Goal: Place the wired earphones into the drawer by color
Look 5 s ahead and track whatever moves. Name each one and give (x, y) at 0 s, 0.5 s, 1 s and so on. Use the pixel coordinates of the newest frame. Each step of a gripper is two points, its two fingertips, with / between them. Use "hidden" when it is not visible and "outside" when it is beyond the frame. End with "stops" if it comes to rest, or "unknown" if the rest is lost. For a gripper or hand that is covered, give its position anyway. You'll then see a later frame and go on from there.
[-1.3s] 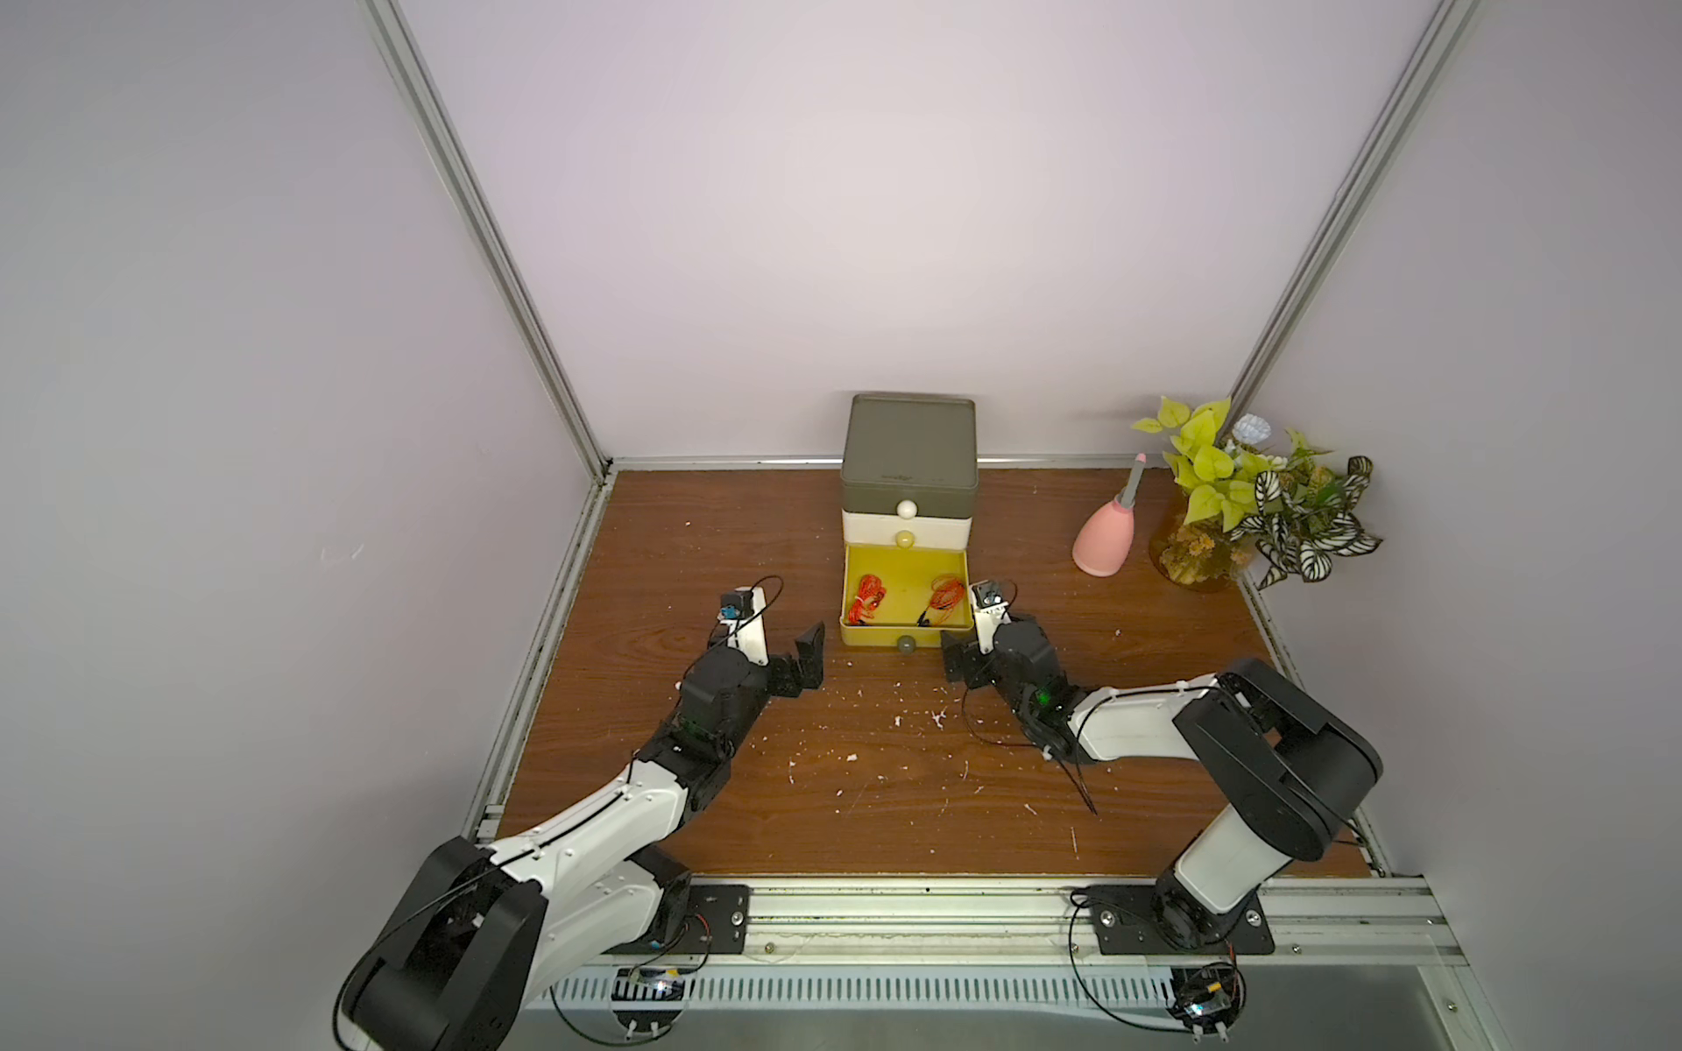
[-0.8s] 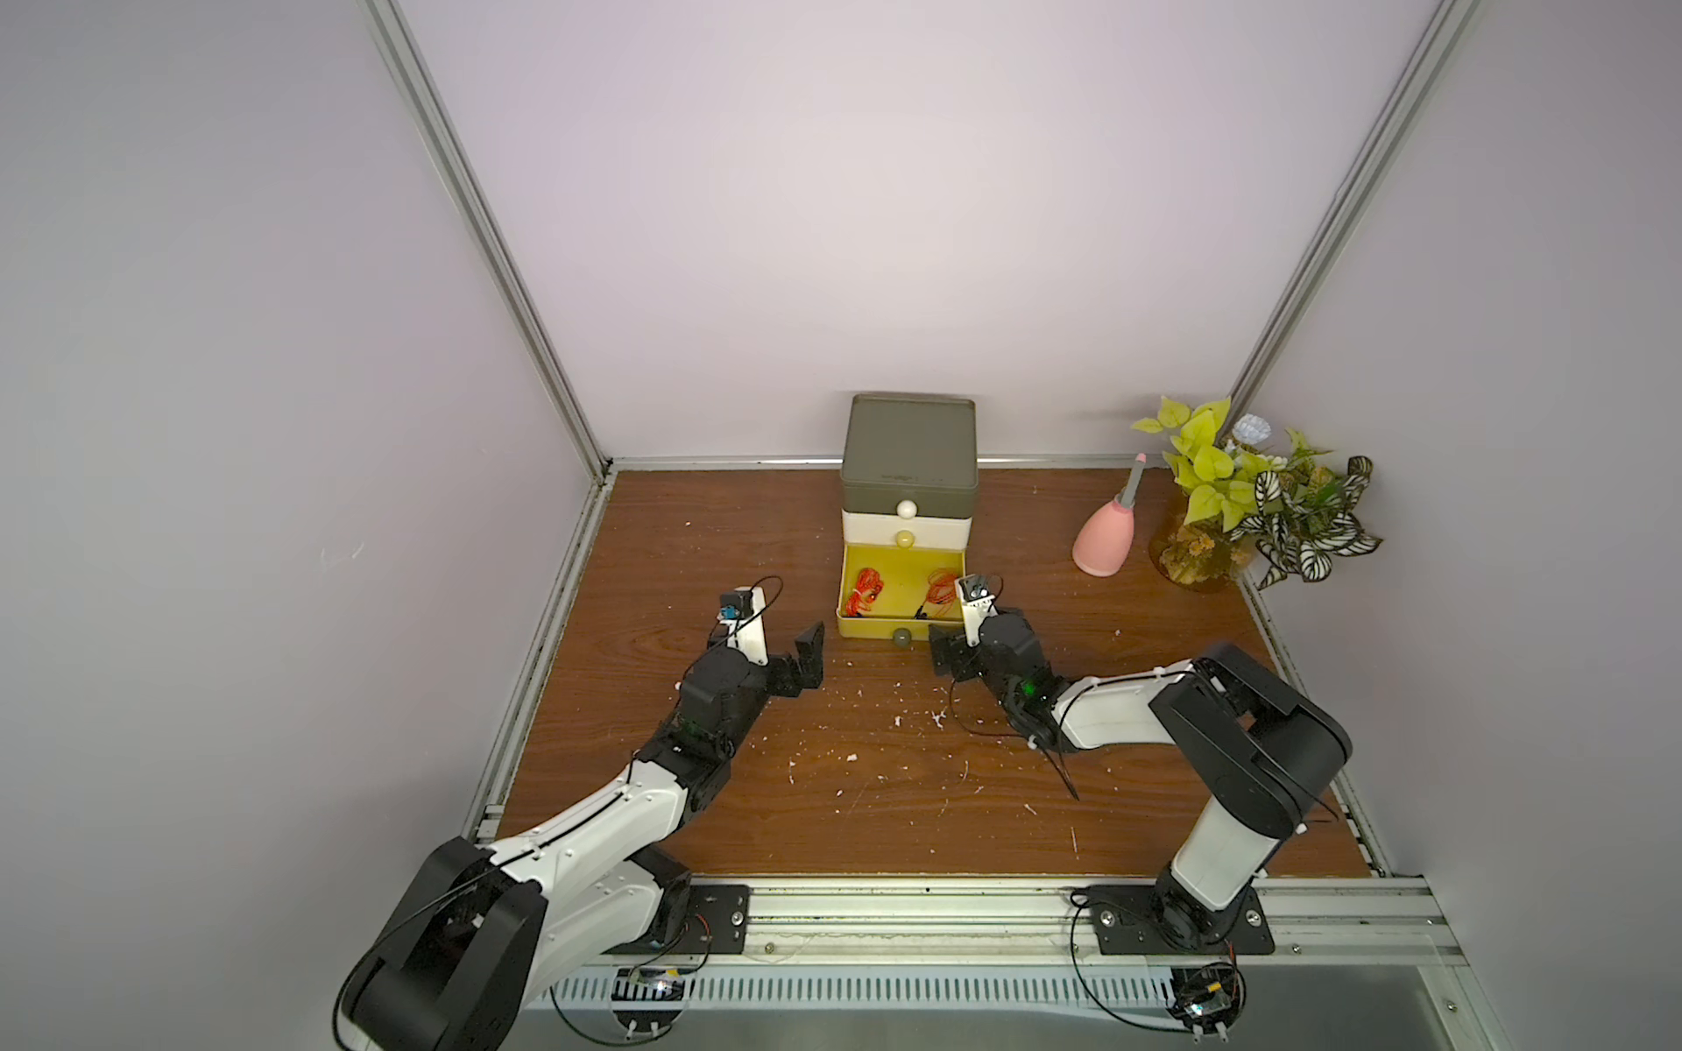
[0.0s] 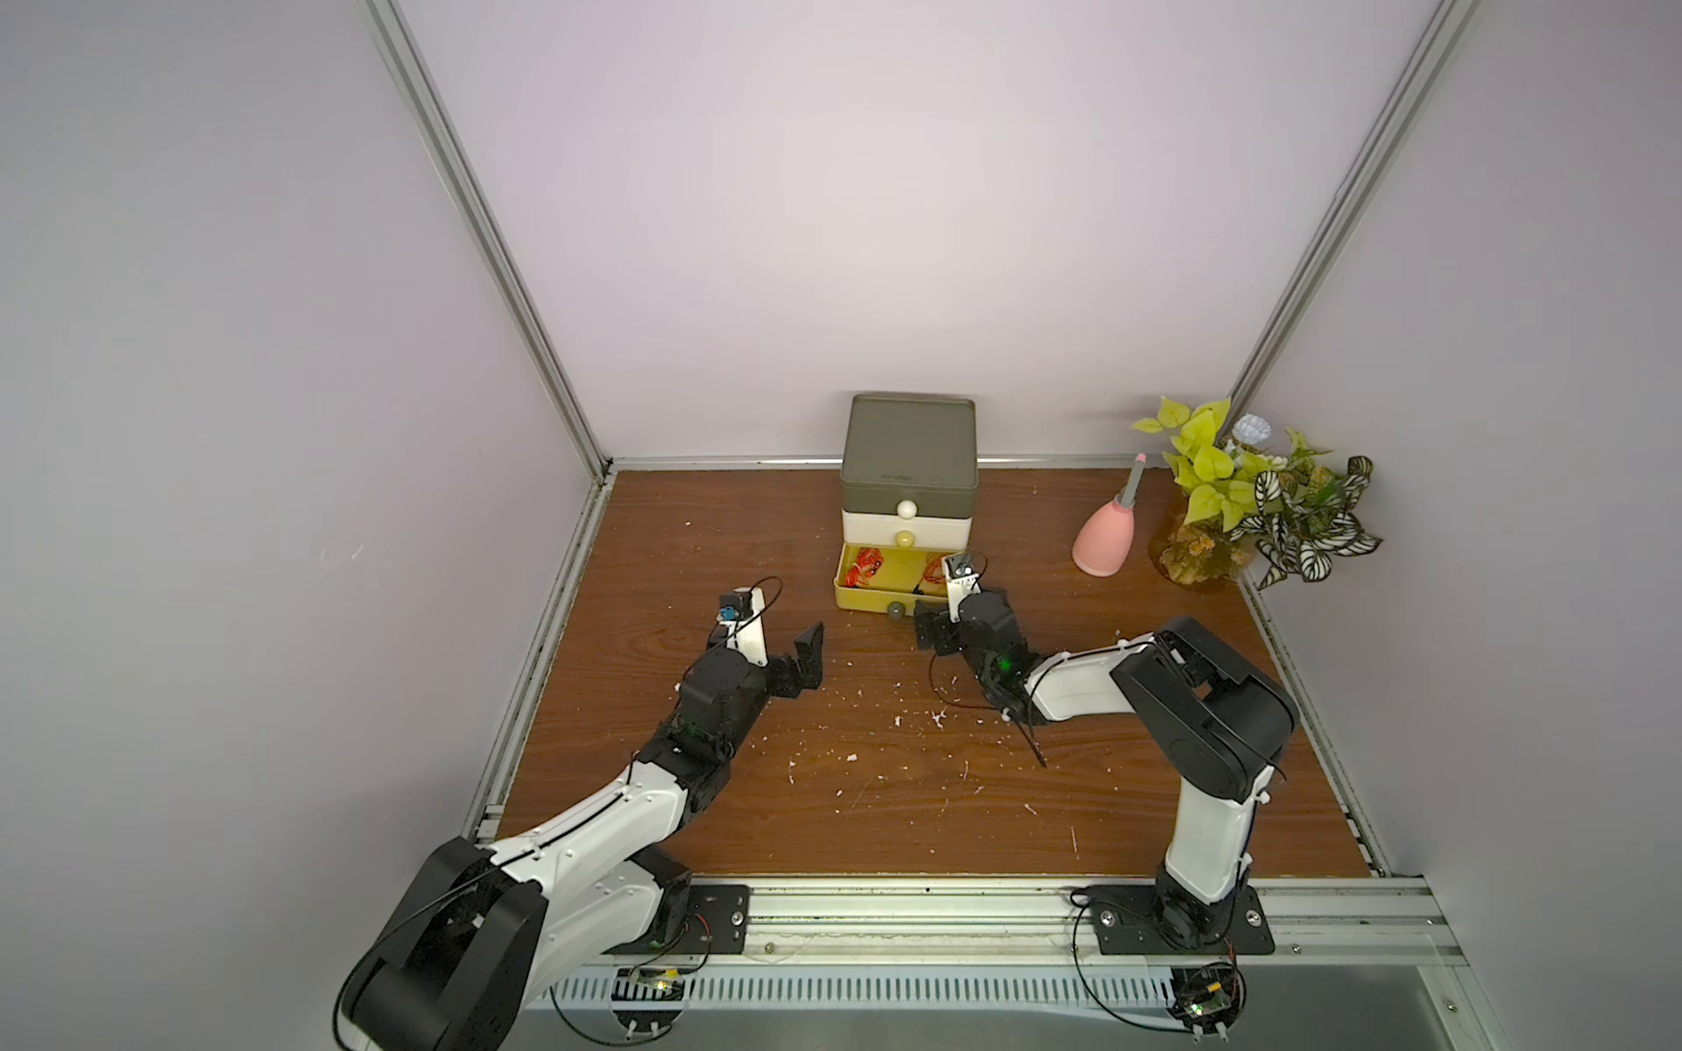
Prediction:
yellow drawer: (896, 565) (899, 549) (901, 541) stops
robot's left gripper: (763, 621)/(820, 623) (763, 620)/(820, 623) (763, 620)/(820, 622) (763, 620)/(820, 622) (762, 620)/(820, 622) (760, 621)/(817, 622) (756, 622)/(814, 623) (750, 625)/(809, 636) (701, 609)/(770, 615) (653, 608)/(726, 601) (645, 640)/(709, 632)
robot's right gripper: (918, 600)/(973, 586) (921, 581)/(976, 570) (922, 570)/(977, 565) (923, 567)/(977, 568) (922, 557)/(974, 564) (920, 549)/(971, 556) (925, 559)/(977, 566) (951, 554)/(1007, 555) (1006, 602)/(1071, 592) (1065, 629)/(1134, 622) (1096, 627)/(1168, 628)

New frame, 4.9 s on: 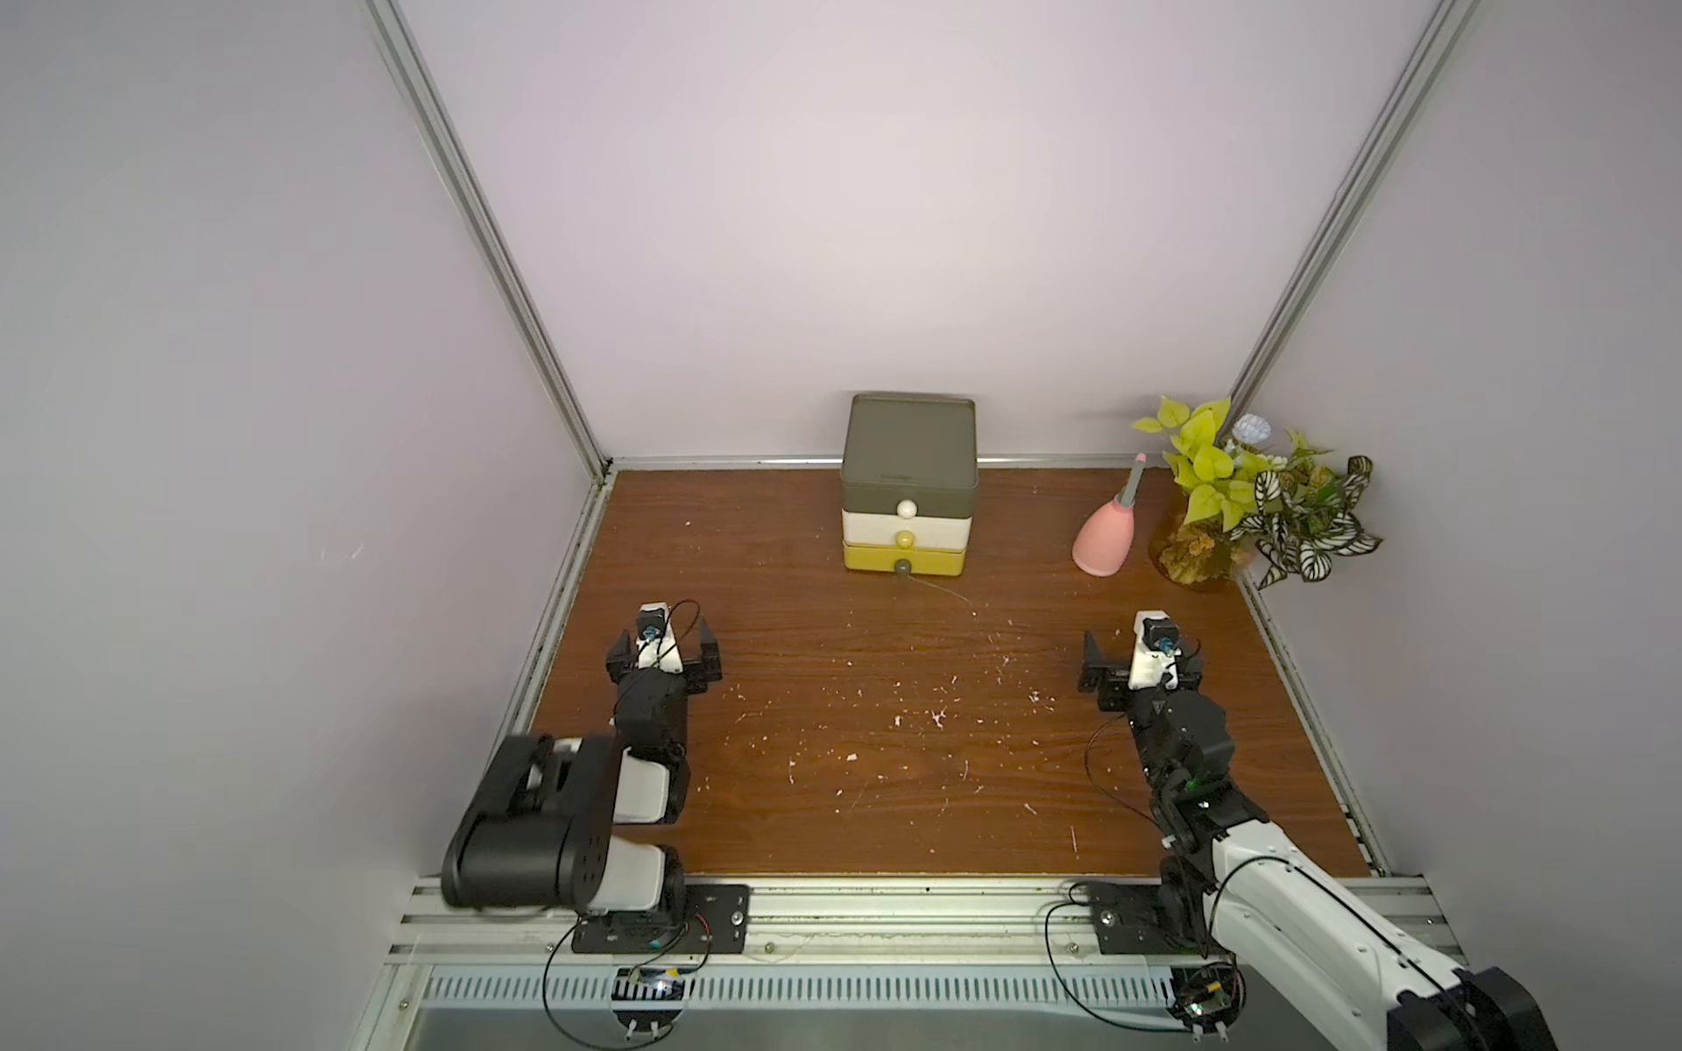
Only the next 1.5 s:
robot's left gripper: (640, 631)/(704, 622) (657, 600)/(720, 597) stops

